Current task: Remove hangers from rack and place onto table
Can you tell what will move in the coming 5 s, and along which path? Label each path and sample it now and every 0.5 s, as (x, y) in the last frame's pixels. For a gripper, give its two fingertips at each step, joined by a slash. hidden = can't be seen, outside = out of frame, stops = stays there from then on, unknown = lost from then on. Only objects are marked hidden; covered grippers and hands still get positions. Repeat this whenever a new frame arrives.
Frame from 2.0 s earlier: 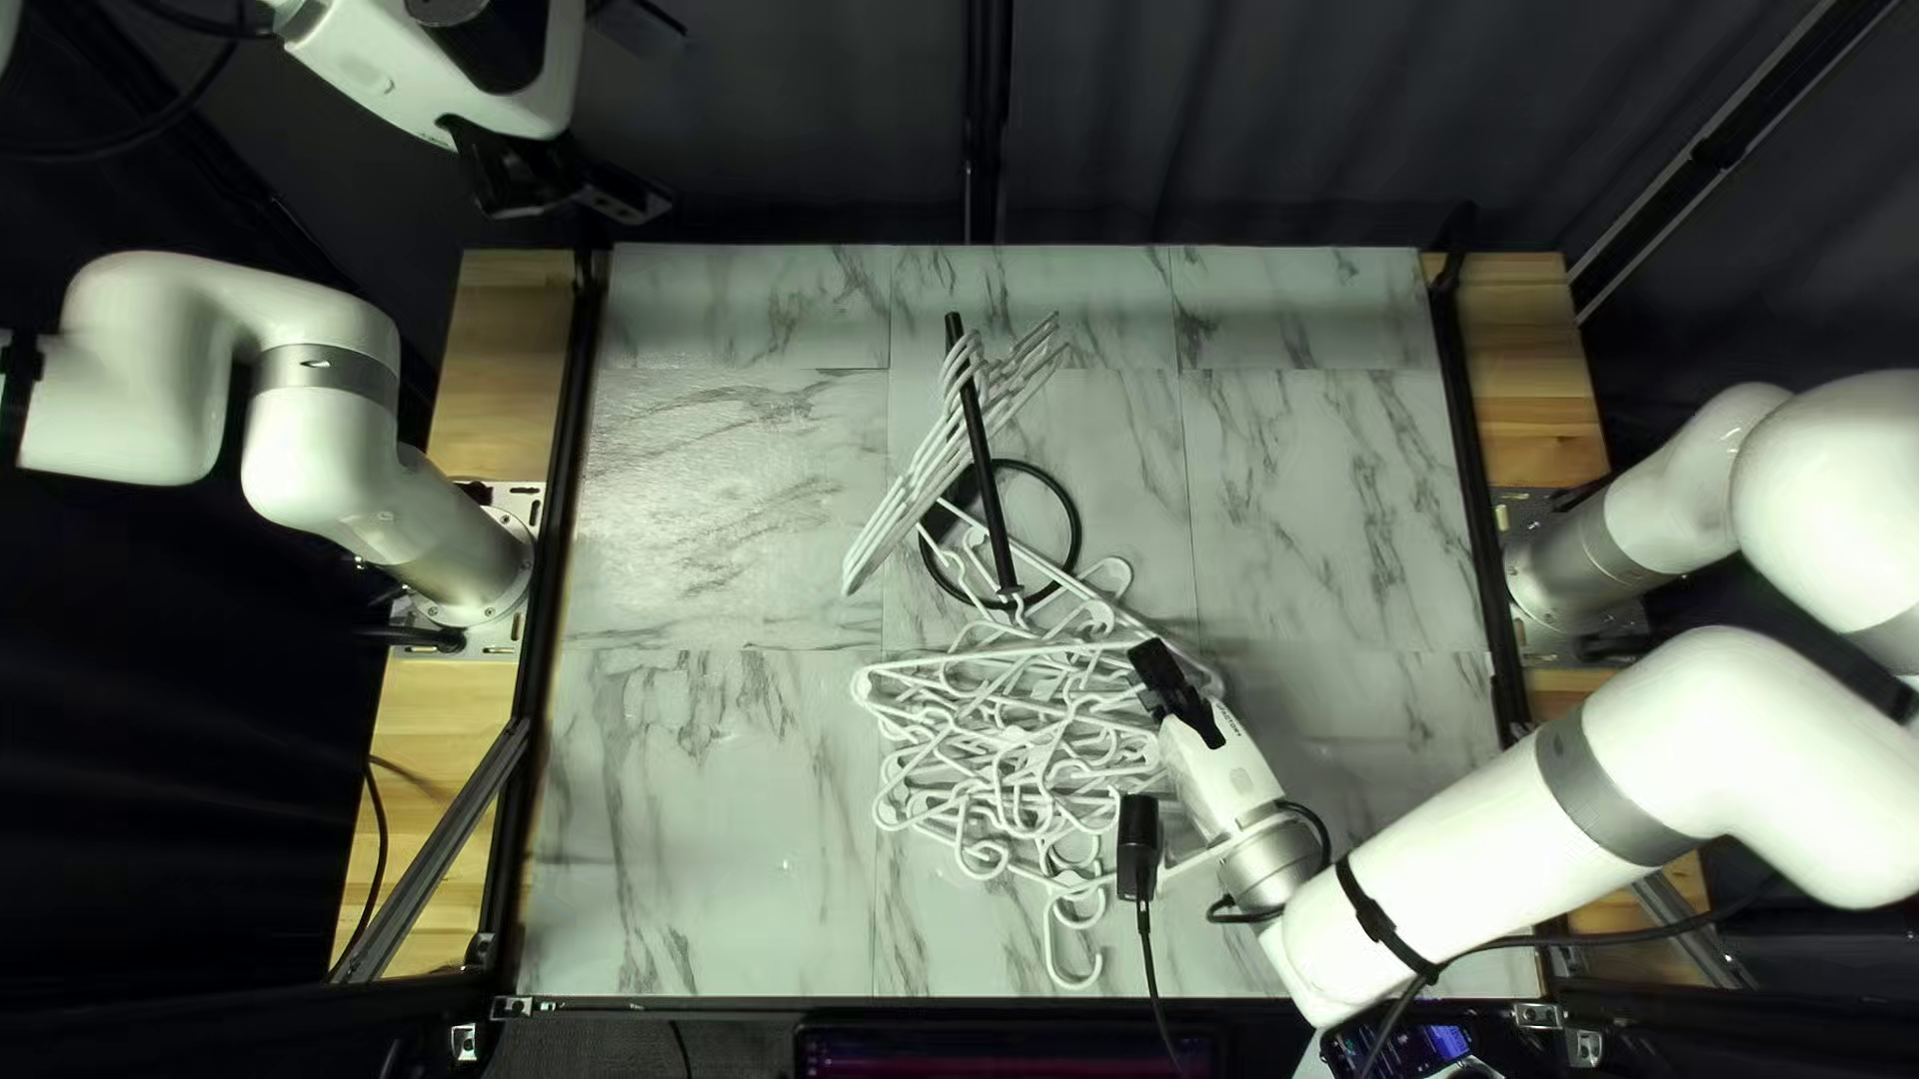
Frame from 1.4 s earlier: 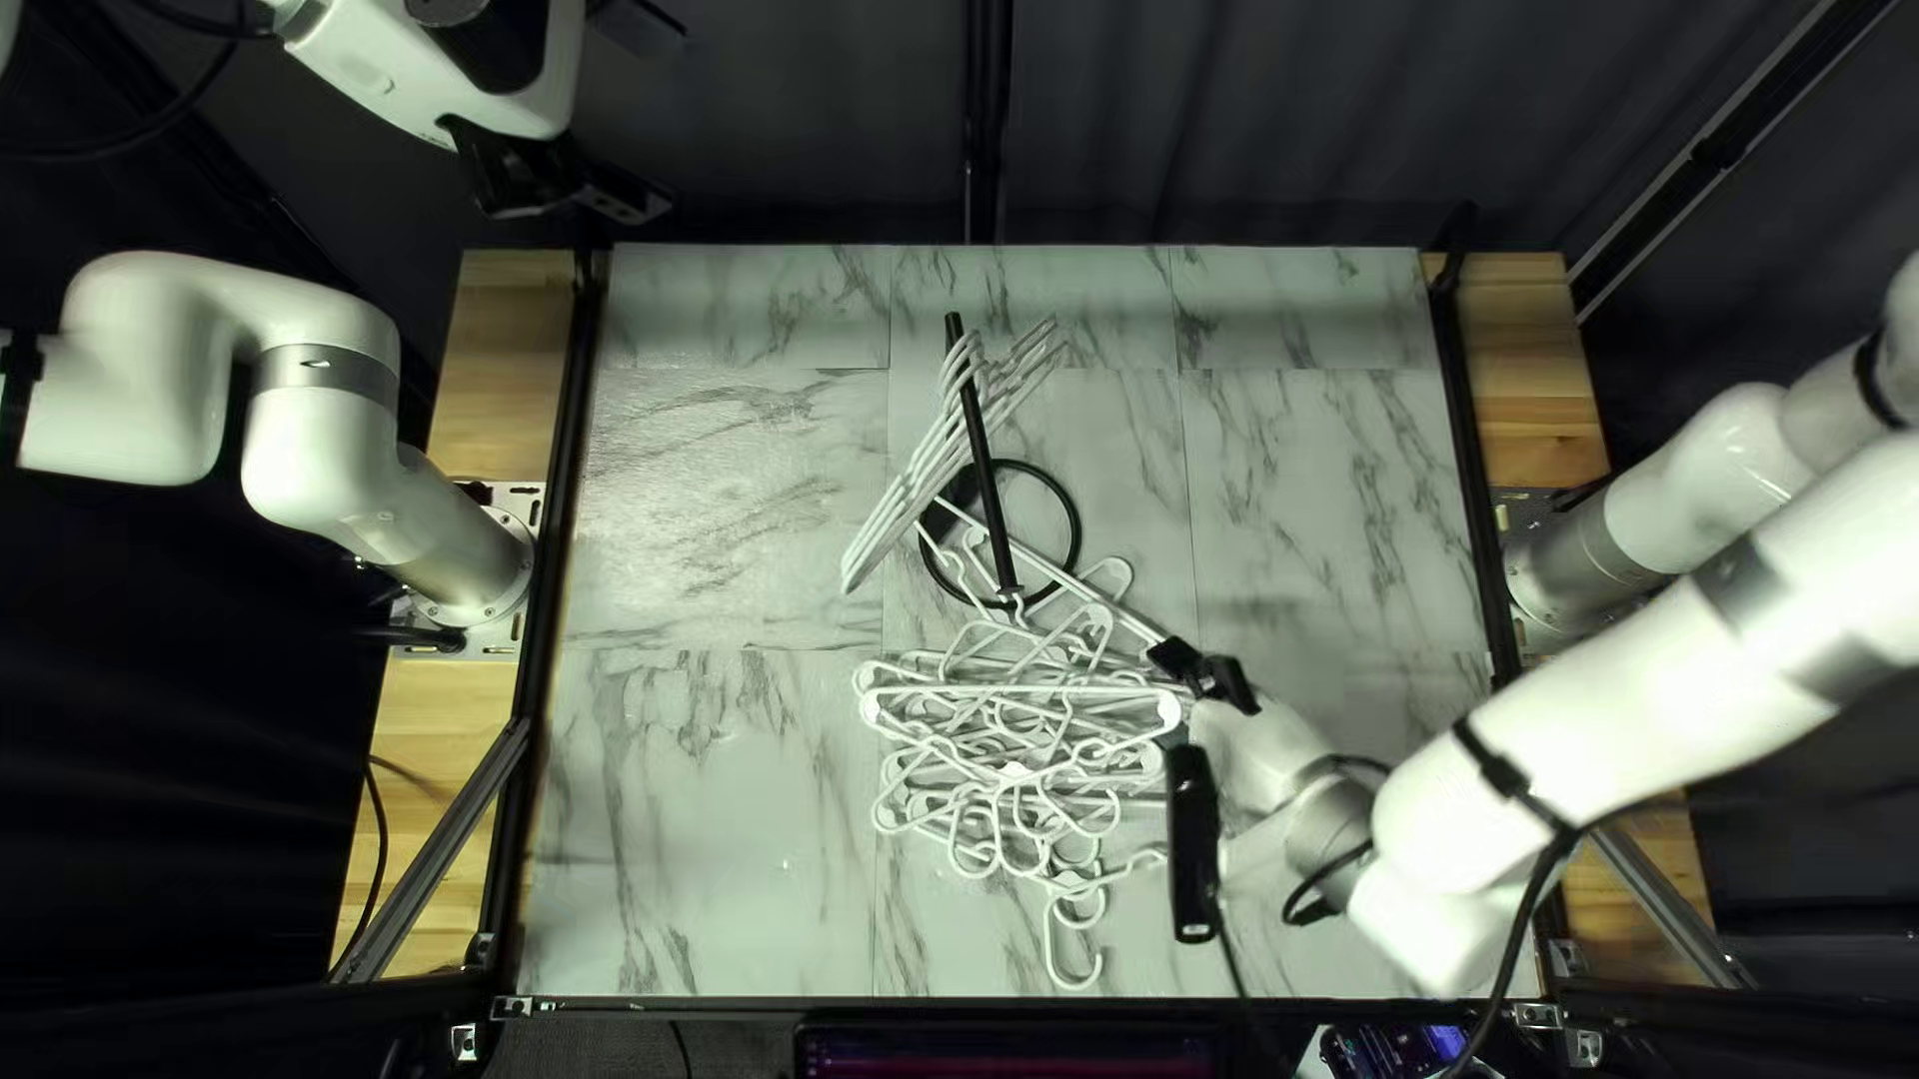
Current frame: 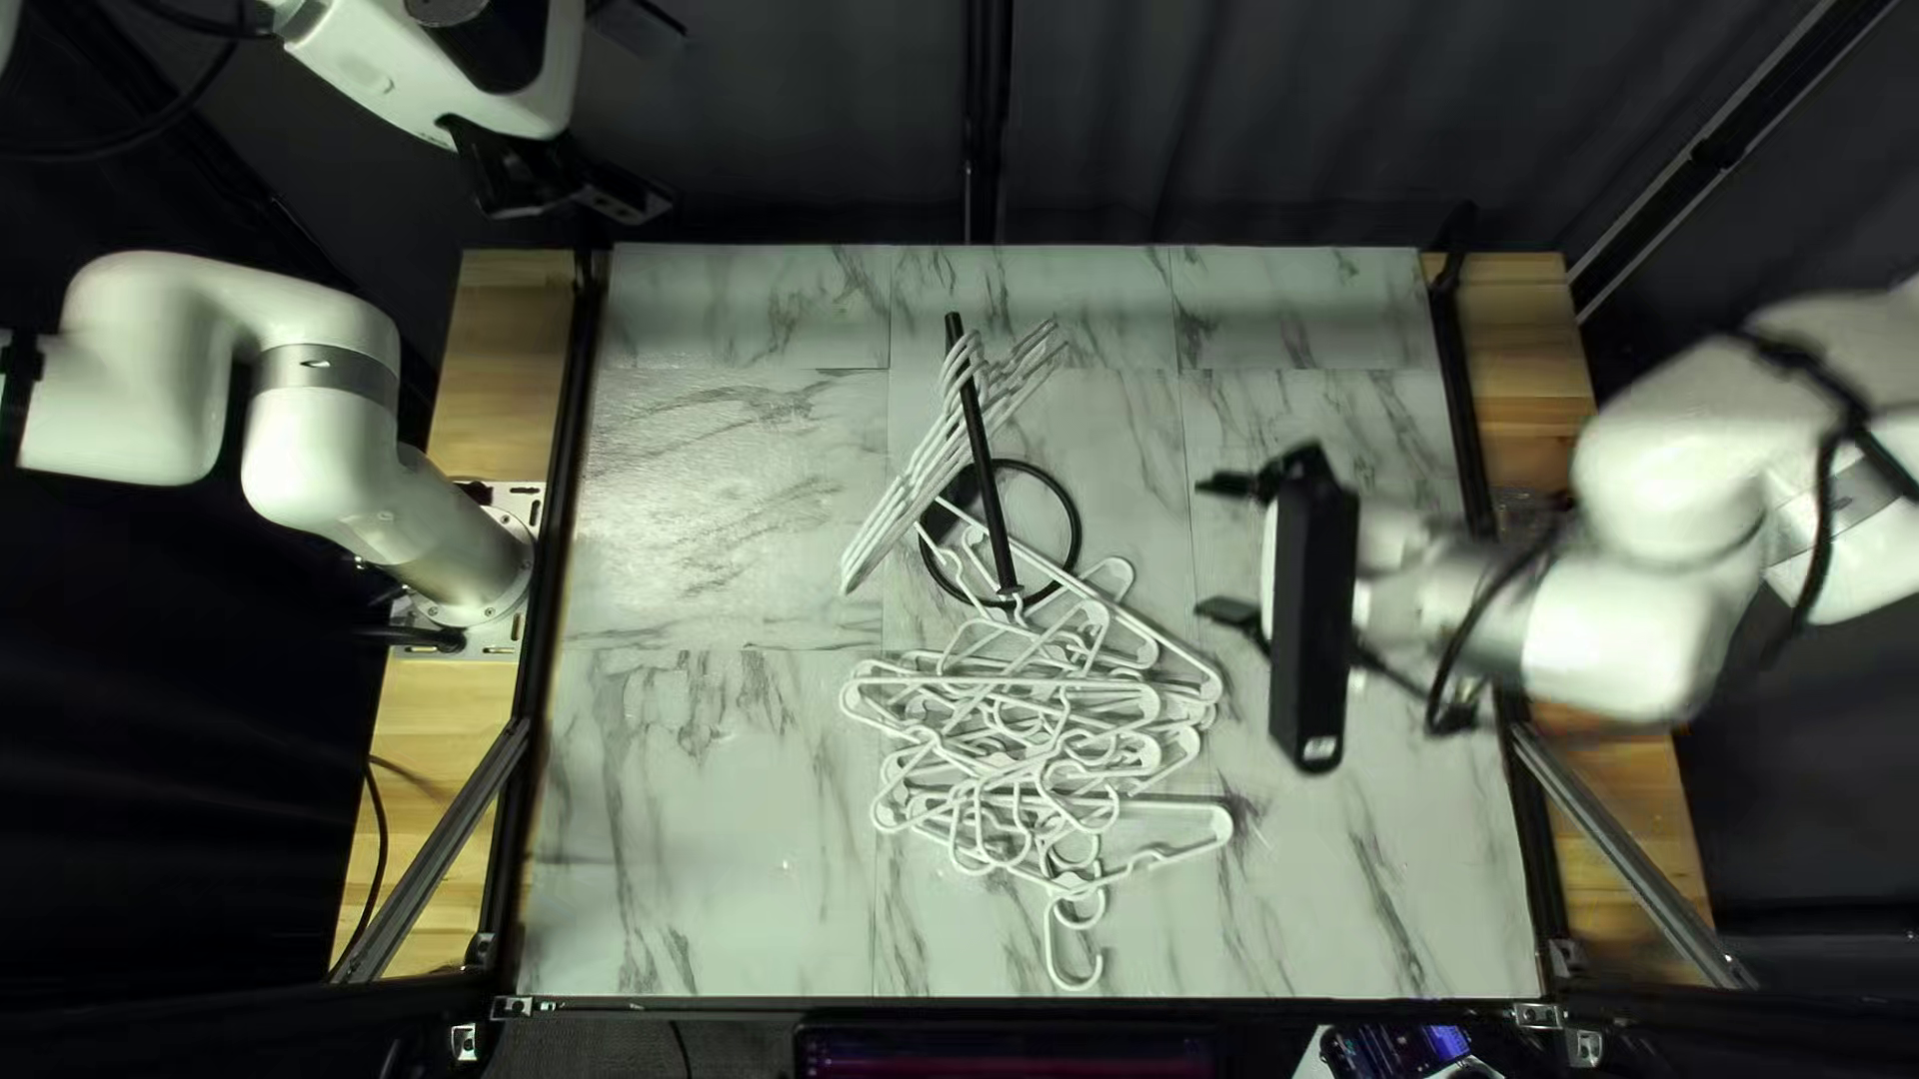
left gripper: (669, 207)/(687, 36) (669, 207)/(687, 36) (669, 207)/(687, 36) (669, 207)/(687, 36) (669, 207)/(687, 36) (669, 207)/(687, 36) (696, 346)/(708, 178) (781, 619)/(769, 462) (876, 706)/(836, 564) (879, 686)/(831, 552) (886, 688)/(828, 556)
right gripper: (1193, 608)/(1193, 486) (1260, 522)/(1232, 391) (1327, 432)/(1293, 287) (1373, 358)/(1362, 199) stops

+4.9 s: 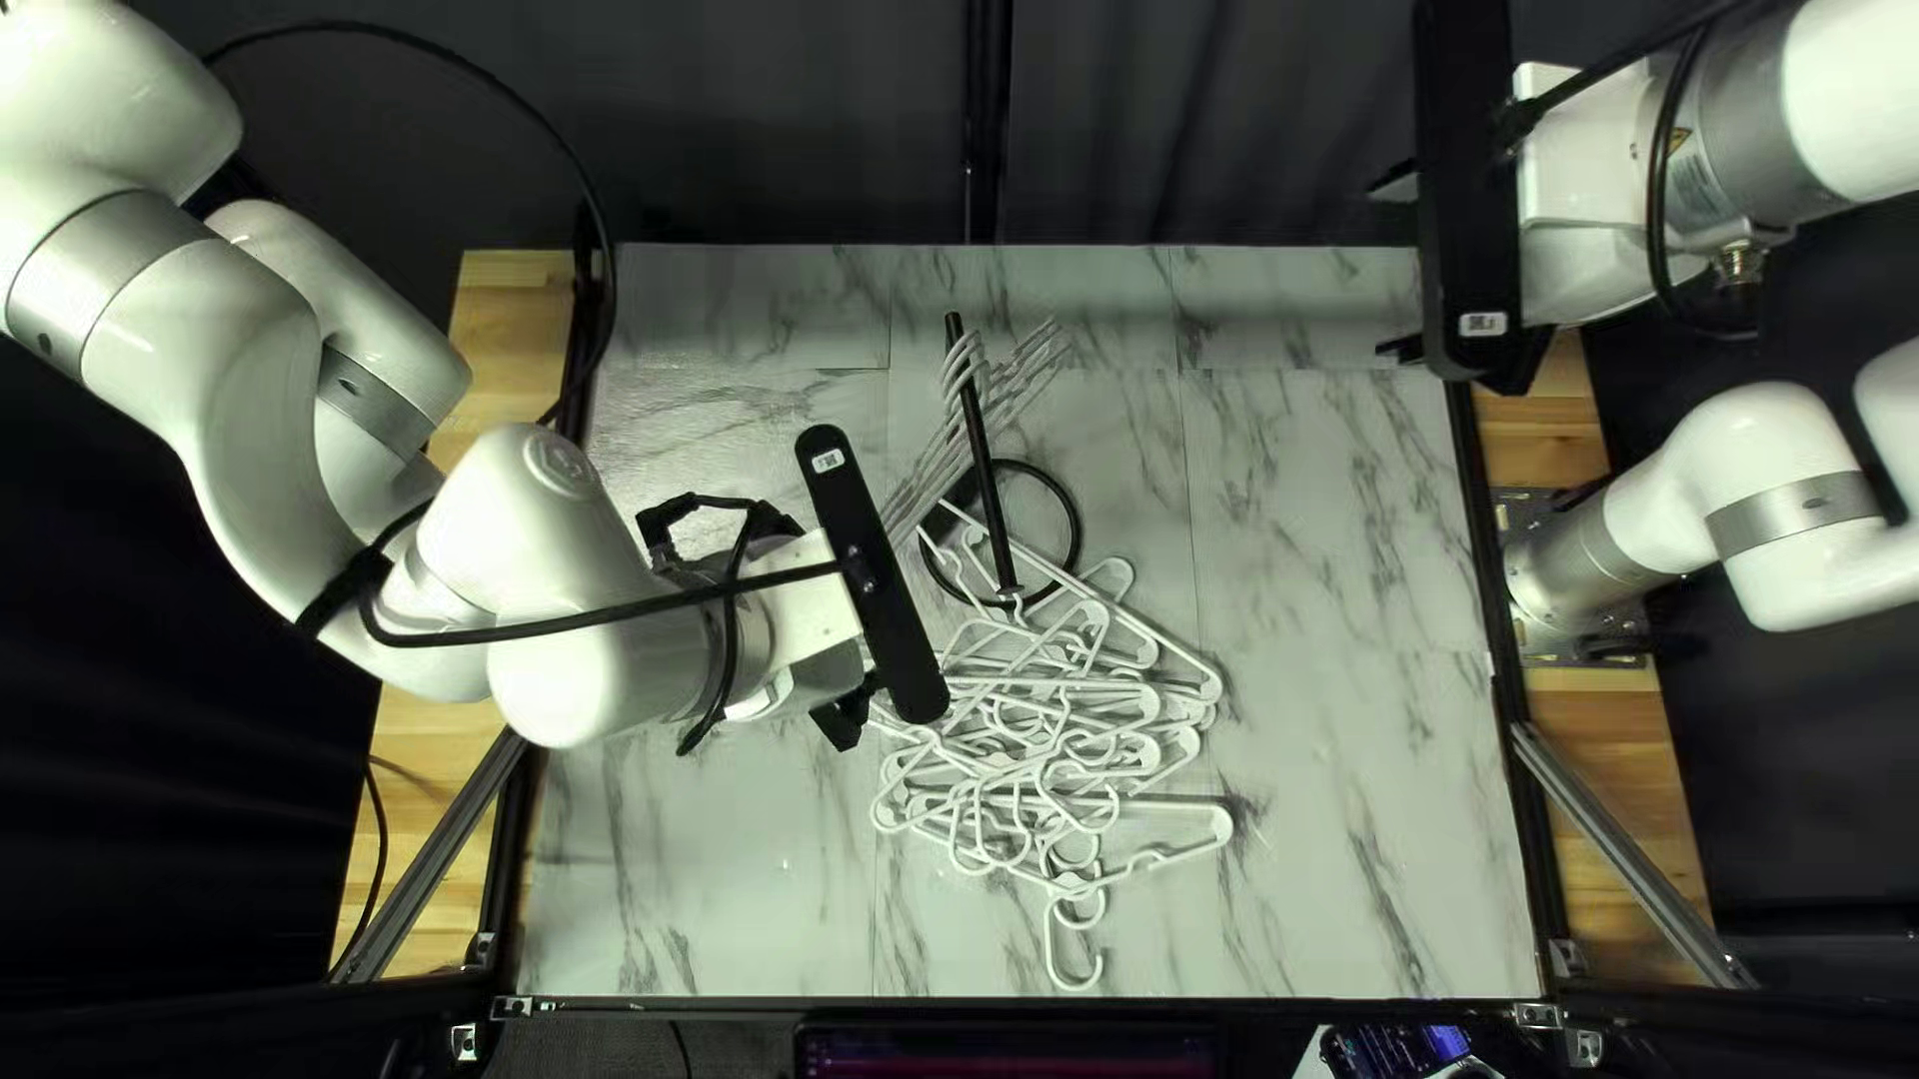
left gripper: (882, 692)/(825, 560) (902, 672)/(839, 543) (903, 677)/(840, 548) (907, 679)/(844, 551) (912, 680)/(849, 553) (915, 687)/(851, 560) (917, 692)/(853, 563) stops

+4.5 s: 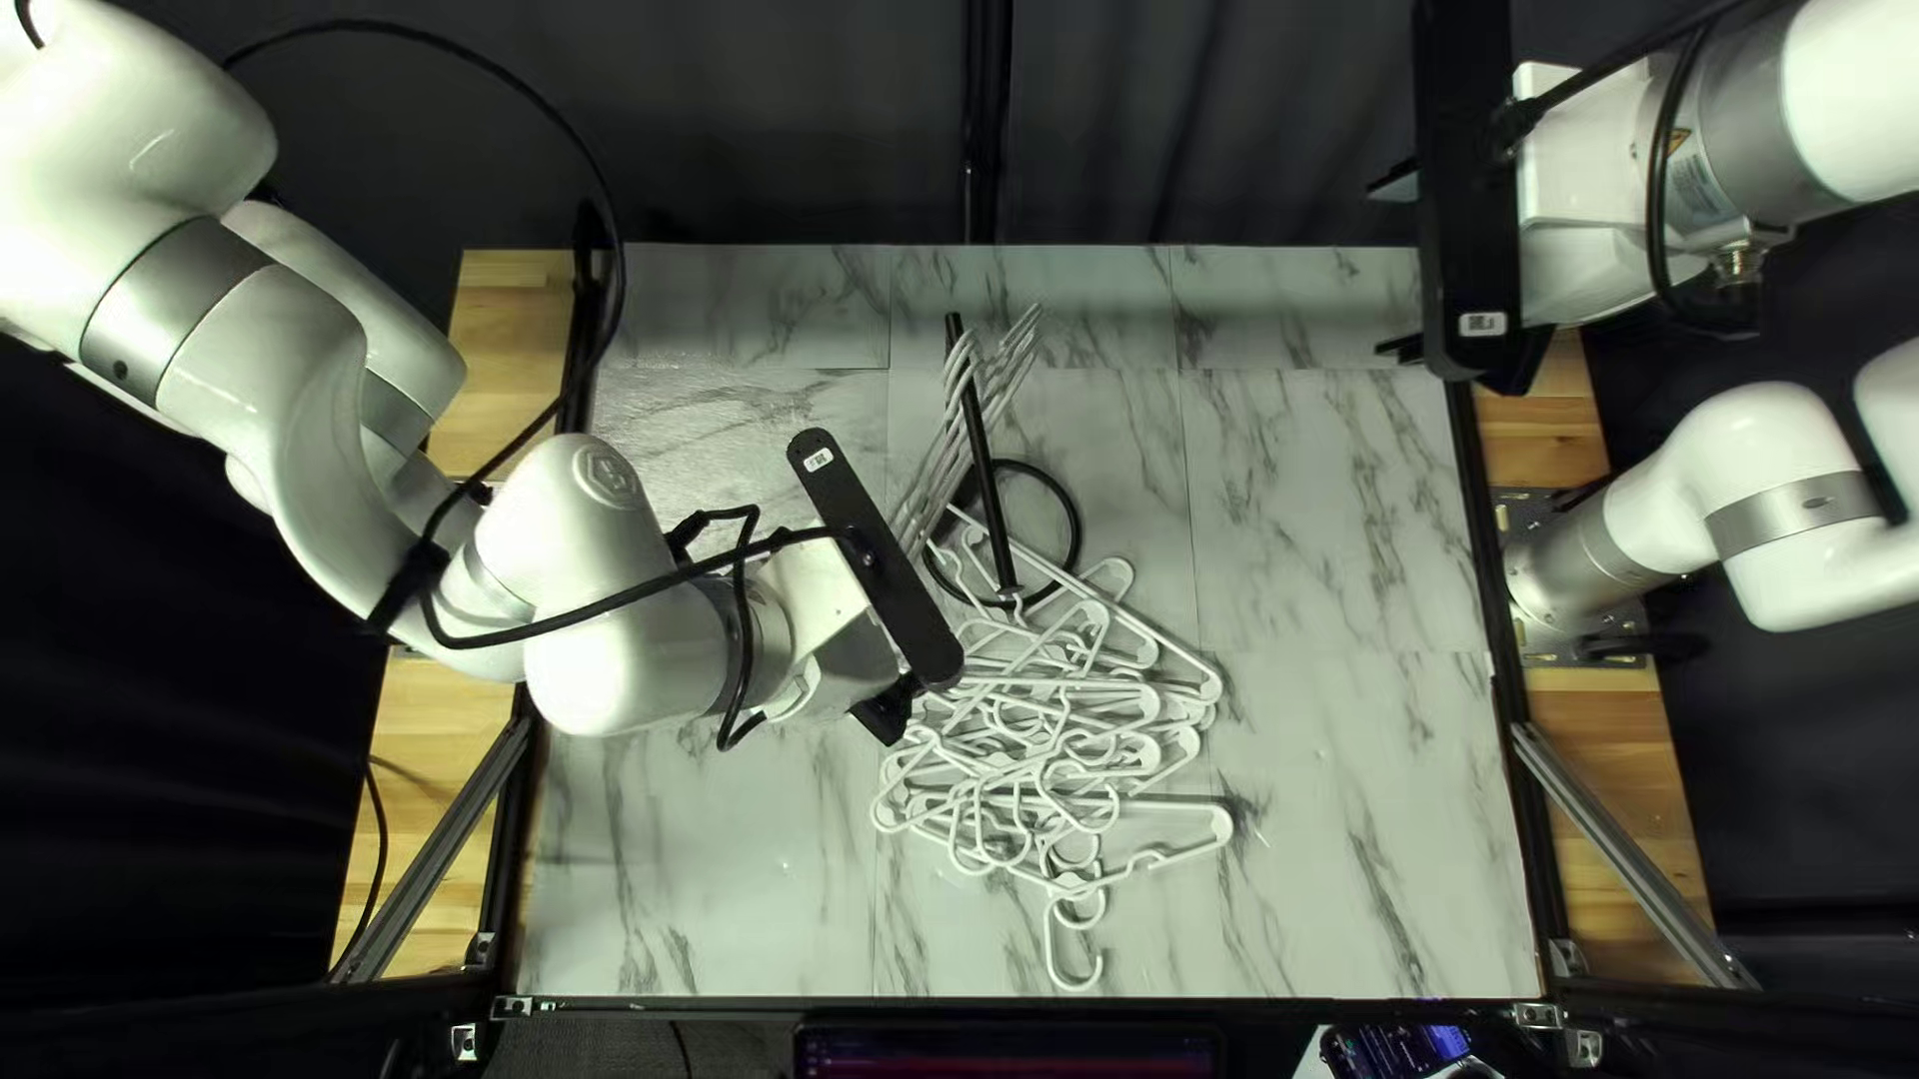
white plastic hanger: (956, 465) (956, 465) (956, 465) (955, 465) (954, 465) (954, 469) (958, 491) (981, 519) (1028, 554) (1038, 627) (1050, 722)
left gripper: (924, 689)/(855, 563) (928, 697)/(856, 572) (932, 705)/(857, 580) (935, 692)/(862, 569) (939, 673)/(867, 555) (933, 659)/(871, 560) (904, 615)/(876, 572) (887, 602)/(879, 590) (884, 629)/(879, 617) (884, 689)/(881, 677) (894, 754)/(893, 740)

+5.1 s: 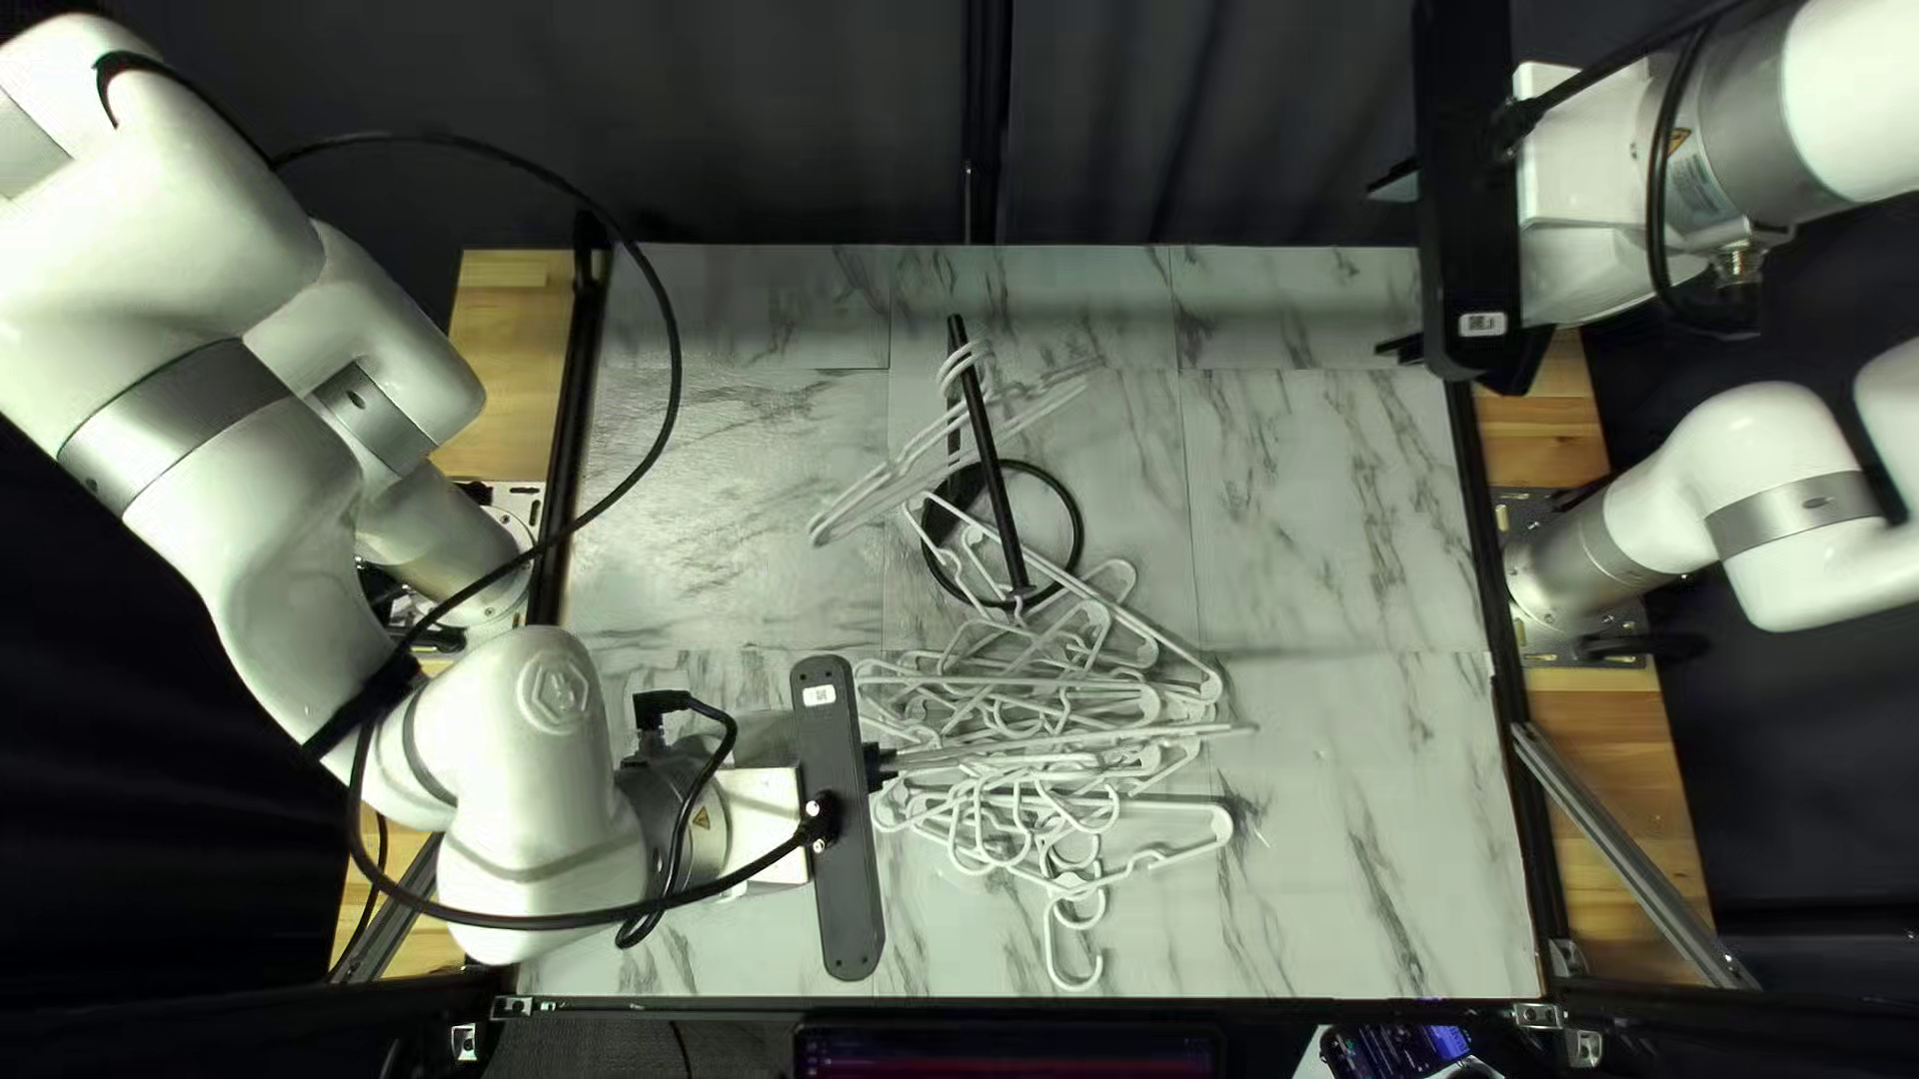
white plastic hanger: (1052, 746) (1043, 779) (1030, 779) (1035, 769) (1037, 738) (1033, 722) (1030, 711) (1030, 705) (1034, 702) (1027, 699) (1018, 693)
left gripper: (897, 770)/(897, 755) (903, 789)/(900, 774) (909, 795)/(904, 782) (917, 782)/(911, 770) (912, 743)/(905, 733) (906, 722)/(898, 714) (899, 700)/(890, 693) (898, 691)/(889, 685) stops

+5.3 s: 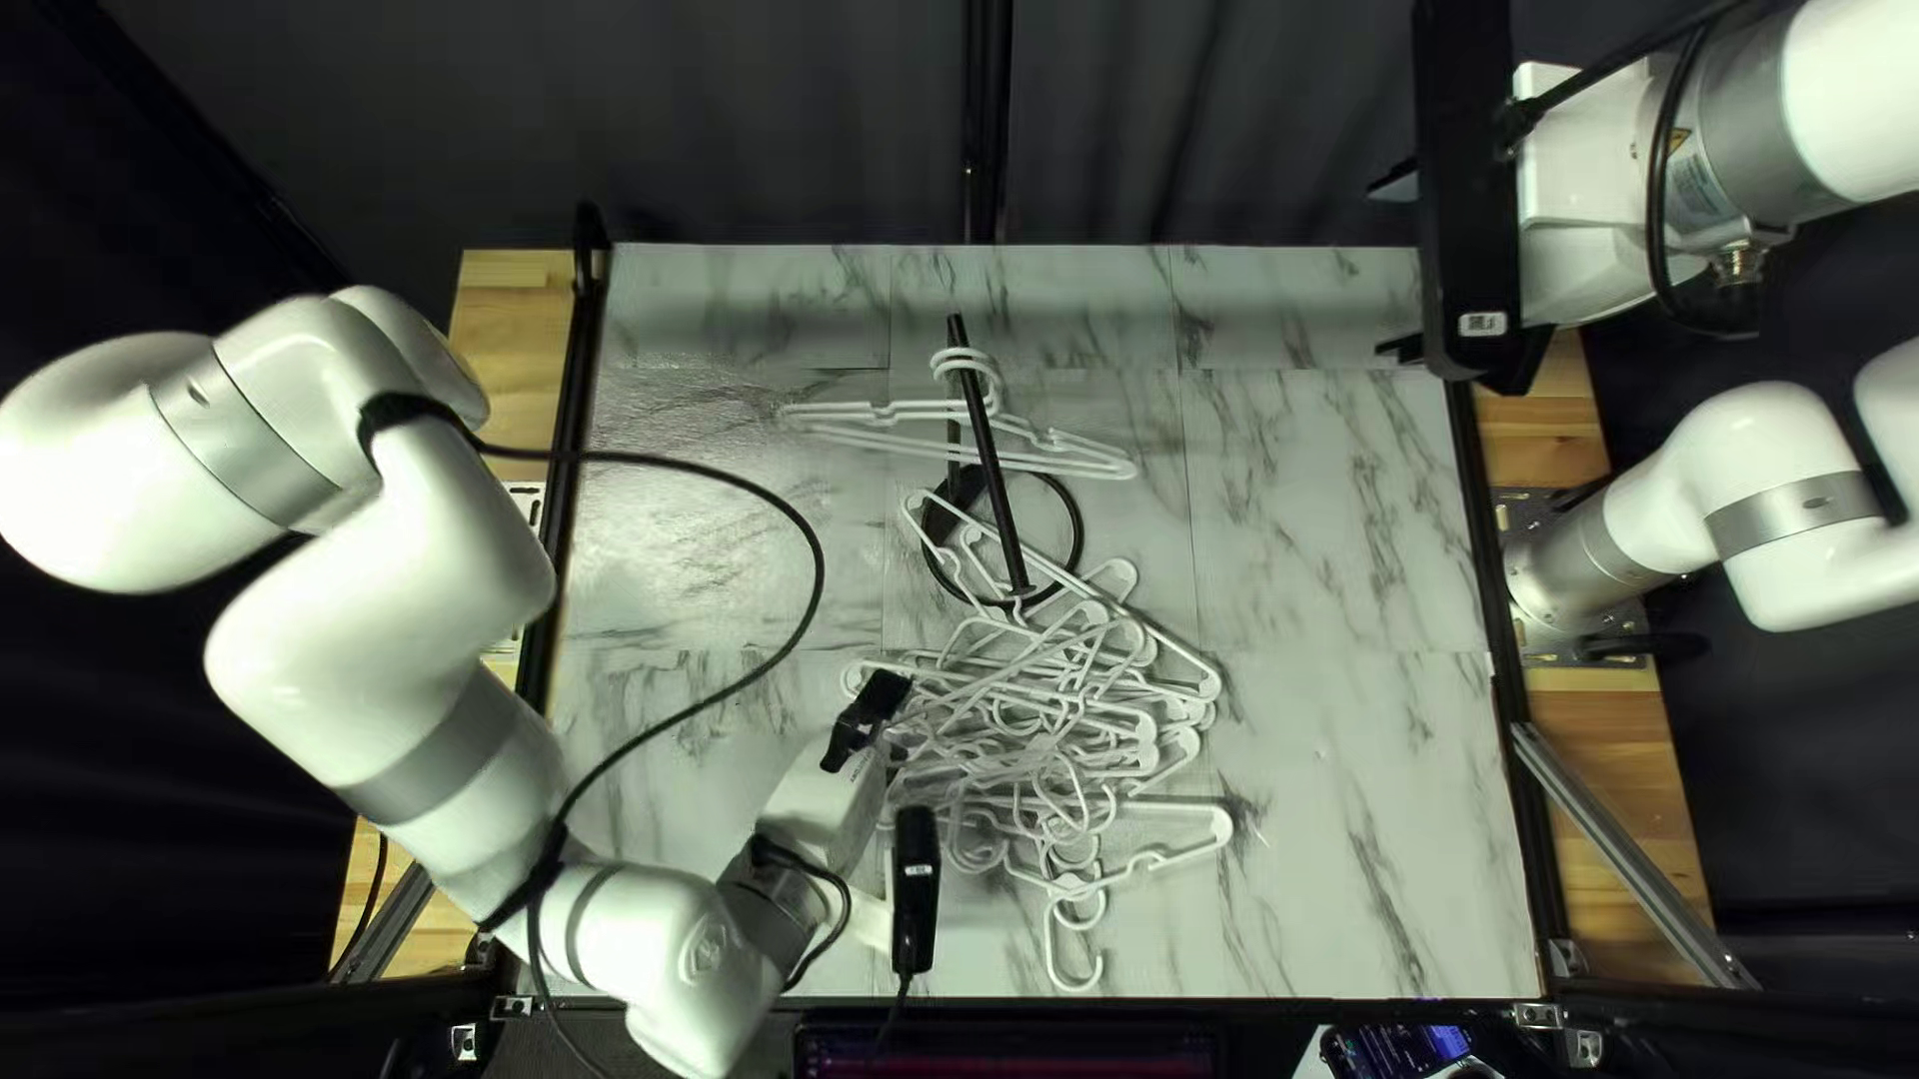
left gripper: (903, 710)/(900, 674) (903, 738)/(896, 676) (903, 767)/(893, 677) (892, 782)/(875, 671) (850, 735)/(823, 604) (767, 587)/(748, 439) (671, 402)/(676, 252) (581, 239)/(604, 84) (536, 187)/(552, 19) (570, 214)/(569, 38) (636, 238)/(633, 64)

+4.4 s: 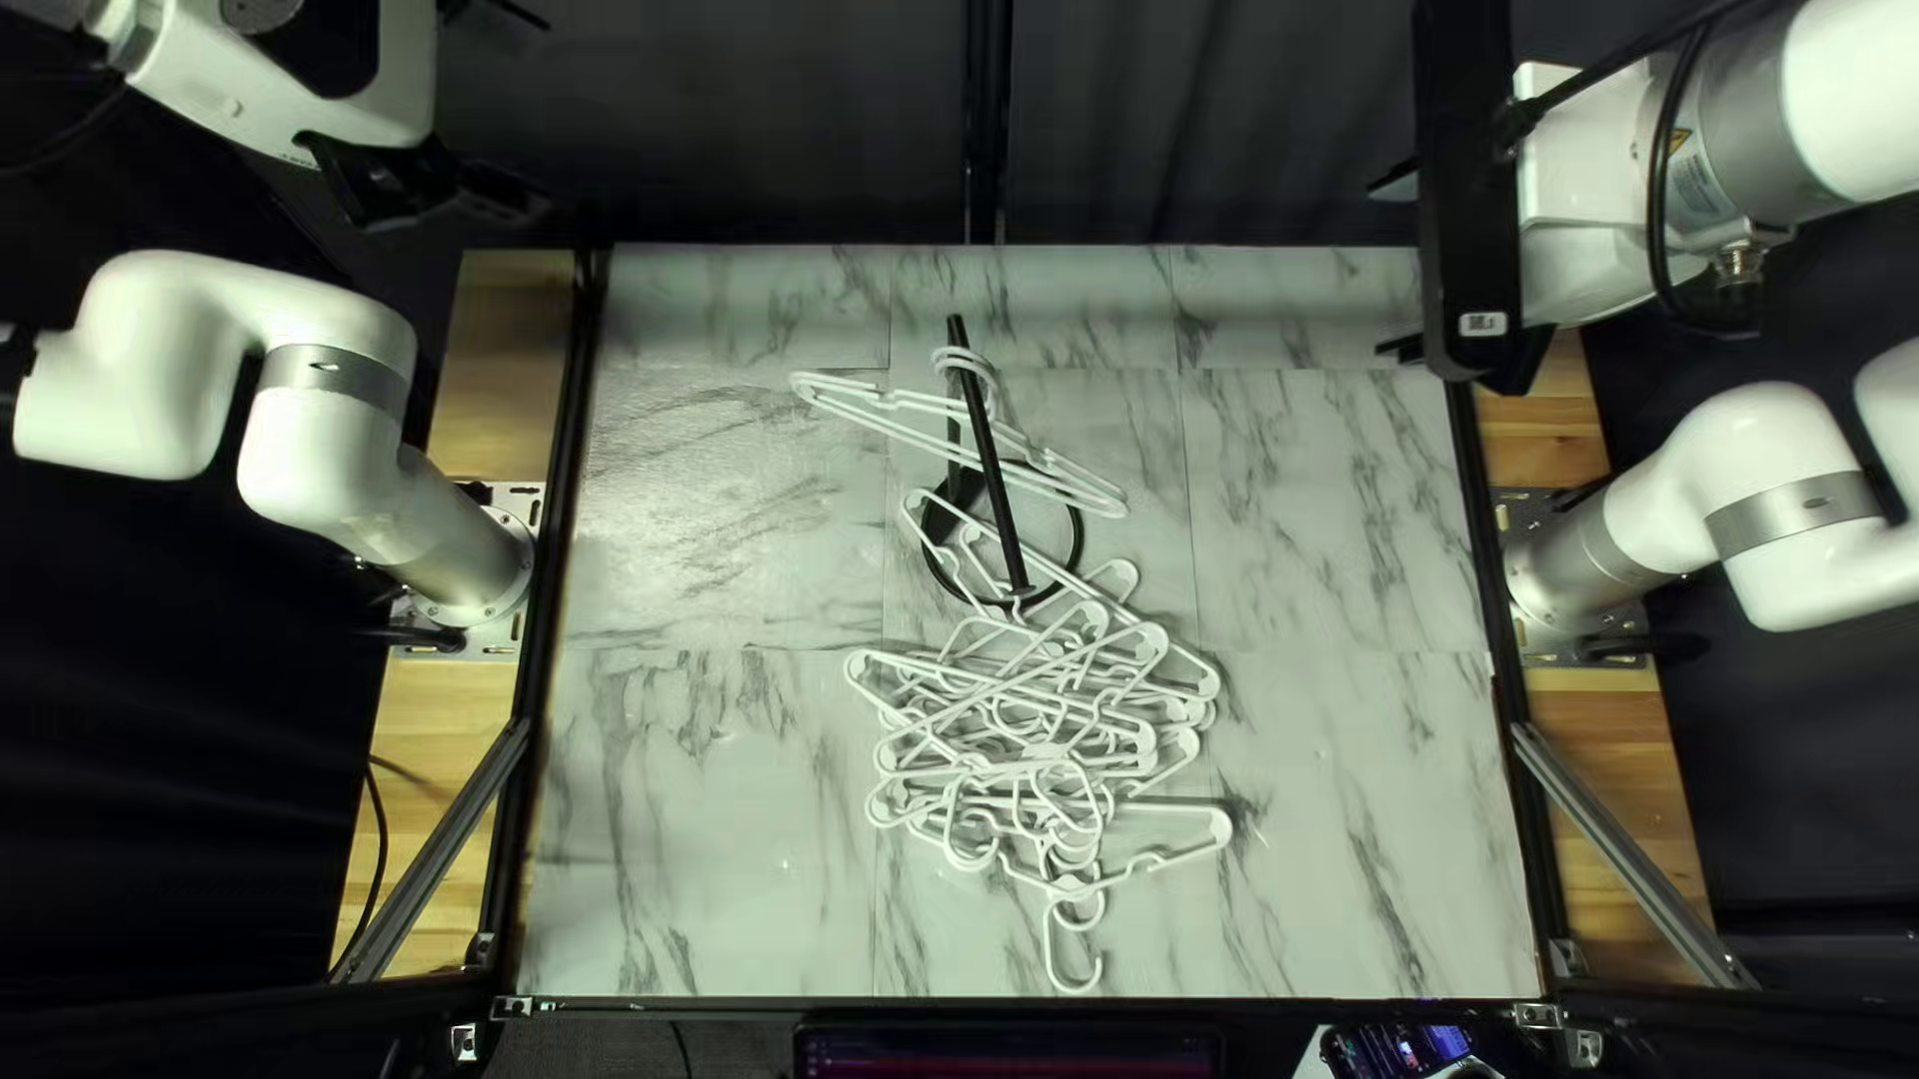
left gripper: (552, 207)/(552, 30) (617, 231)/(615, 57) (683, 256)/(678, 84) (720, 270)/(714, 99) stops
right gripper: (1373, 351)/(1364, 192) (1373, 351)/(1364, 192) (1373, 351)/(1364, 192) (1343, 364)/(1337, 208) (1243, 450)/(1253, 305) (1140, 591)/(1171, 455) (1121, 632)/(1157, 501) (1114, 628)/(1154, 500) (1095, 611)/(1137, 486) (1081, 613)/(1126, 487) (1076, 620)/(1118, 495)

